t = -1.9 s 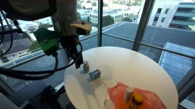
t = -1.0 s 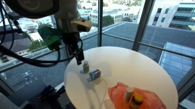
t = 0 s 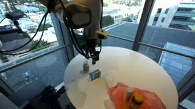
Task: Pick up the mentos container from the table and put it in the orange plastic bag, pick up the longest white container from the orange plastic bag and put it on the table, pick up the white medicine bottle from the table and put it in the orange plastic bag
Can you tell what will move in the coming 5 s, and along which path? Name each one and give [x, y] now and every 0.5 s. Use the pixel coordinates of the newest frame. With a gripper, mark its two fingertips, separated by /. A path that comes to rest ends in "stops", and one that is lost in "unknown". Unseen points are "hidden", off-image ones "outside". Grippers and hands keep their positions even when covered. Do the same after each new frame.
blue mentos container: [95, 75] [95, 75] [95, 75] [95, 75] [99, 74] [108, 68] [120, 69] [131, 74] [134, 83] [129, 90] [122, 94]
gripper: [93, 64]/[87, 57] [97, 70]/[91, 62] [98, 75]/[93, 68] [97, 79]/[93, 71] [98, 77]/[97, 73] [109, 70]/[107, 66] [120, 70]/[118, 65] [131, 78]/[129, 72] [135, 88]/[133, 81] [129, 97]/[128, 89] [121, 99]/[121, 91]

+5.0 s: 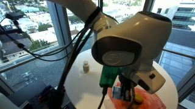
blue mentos container: [122, 94] [119, 95] [119, 96] [122, 99] [125, 101] [126, 103] [126, 104] [126, 104] [125, 104] [122, 103] [122, 103]
gripper: [121, 99]/[121, 91] [118, 100]/[119, 93] [118, 100]/[119, 92] [121, 102]/[122, 94] [123, 104]/[124, 96] [126, 106]/[126, 98] outside/[128, 95] [129, 108]/[129, 90] [130, 103]/[129, 84] [129, 96]/[127, 80] [130, 96]/[127, 82]

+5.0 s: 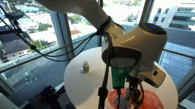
long white cylindrical container: [127, 95] [127, 95] [128, 91] [128, 79] [117, 70] [106, 67] [100, 70] [100, 73] stops
gripper: [130, 96]/[127, 82] [130, 94]/[128, 88] [131, 90]/[129, 84] [131, 77]/[129, 72] [120, 64]/[118, 59] [106, 63]/[104, 60] [100, 68]/[98, 65] [100, 71]/[99, 67] [99, 72]/[96, 65] [92, 68]/[88, 61] [89, 66]/[85, 60]

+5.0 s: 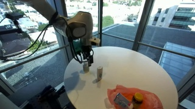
white medicine bottle: [86, 67] [86, 67] [89, 65] [92, 63] [95, 61] [102, 58] [111, 57] [118, 62] [122, 71] [121, 79] [121, 88]
gripper: [89, 66]/[85, 60] [88, 67]/[84, 61] [88, 66]/[84, 61] [89, 64]/[87, 61] [96, 59]/[94, 57] [104, 55]/[102, 52] [114, 55]/[111, 51] [121, 59]/[119, 54] [126, 69]/[124, 64] [128, 83]/[126, 75] [126, 91]/[124, 83]

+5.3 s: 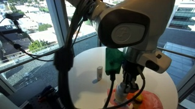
white medicine bottle: [121, 93] [123, 94] [125, 90] [126, 85] [127, 86] [128, 87] [129, 88] [131, 89] [130, 90] [128, 92] [128, 94]
gripper: [125, 93]/[124, 85] [128, 94]/[126, 86] [129, 90]/[127, 83] [130, 85]/[127, 78] [130, 85]/[128, 79] [132, 87]/[130, 81] [132, 88]/[130, 82] [134, 89]/[132, 83] [133, 90]/[131, 83] [132, 92]/[130, 85] [130, 93]/[129, 87]

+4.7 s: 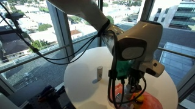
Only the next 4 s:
gripper: [131, 93]/[129, 86] [130, 93]/[129, 87] [132, 94]/[129, 83] [128, 88]/[123, 75] [119, 79]/[112, 69] [103, 66]/[96, 59] [92, 56]/[83, 51] [91, 52]/[81, 48] [91, 53]/[81, 49]

